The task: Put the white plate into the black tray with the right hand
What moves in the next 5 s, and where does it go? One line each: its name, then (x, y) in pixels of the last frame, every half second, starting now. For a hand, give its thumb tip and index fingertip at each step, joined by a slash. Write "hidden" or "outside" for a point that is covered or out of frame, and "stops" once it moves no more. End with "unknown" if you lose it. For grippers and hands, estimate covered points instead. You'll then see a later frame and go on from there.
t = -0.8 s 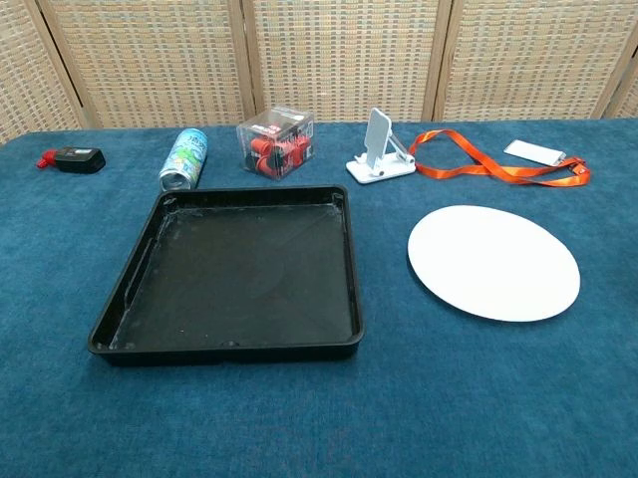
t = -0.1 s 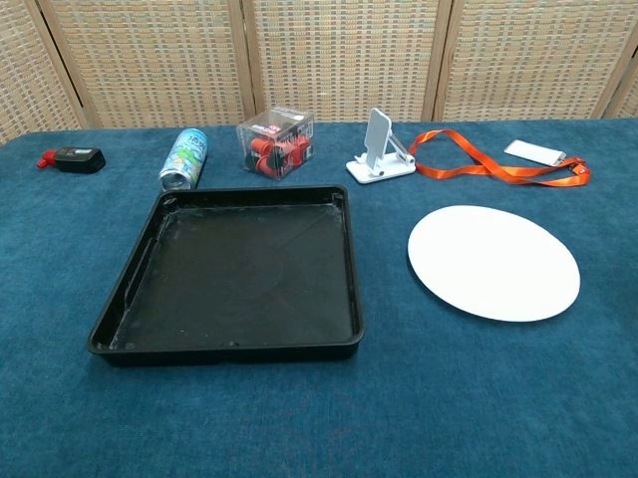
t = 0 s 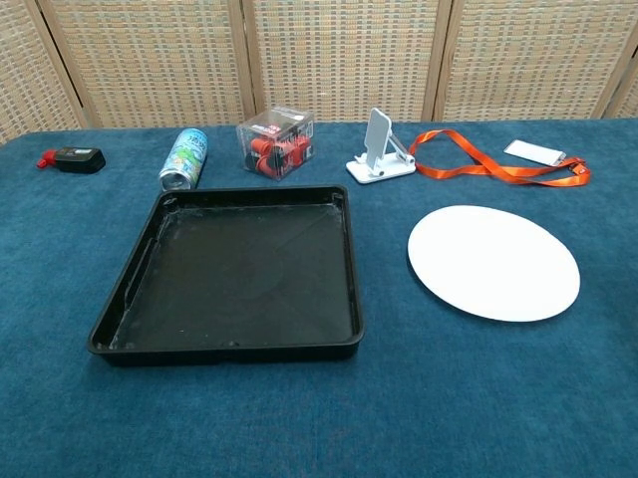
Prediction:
white round plate: (493, 263) (493, 263) (493, 263) (493, 263) (492, 261) (489, 254) (483, 242) (484, 203) (449, 160) (345, 137) (246, 162)
five-fingered robot hand: outside (586, 321)/(558, 220) (568, 328)/(542, 238) (545, 323)/(524, 249) (531, 316)/(512, 254) (519, 299)/(512, 261) (506, 275)/(517, 267) (504, 240)/(516, 233) (470, 201)/(483, 194) (370, 179)/(382, 171) (270, 202)/(281, 193)

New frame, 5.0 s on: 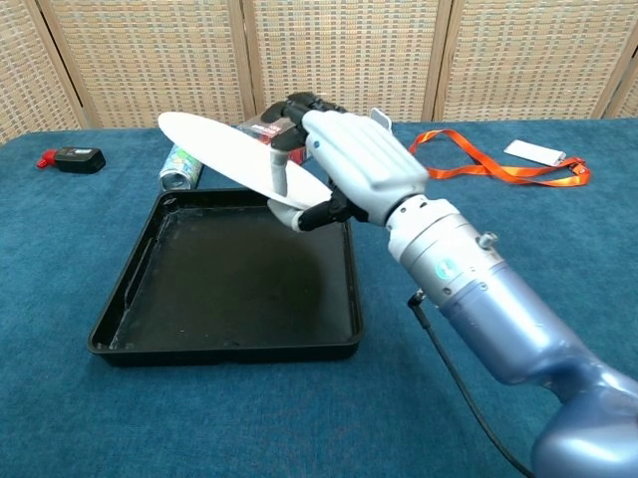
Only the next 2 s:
white round plate: (246, 162) (255, 239) (261, 256) stops
five-fingered robot hand: (270, 202)/(281, 193) (260, 252)/(256, 206) (289, 230)/(276, 171) (483, 238)/(460, 161) (636, 244)/(607, 152)

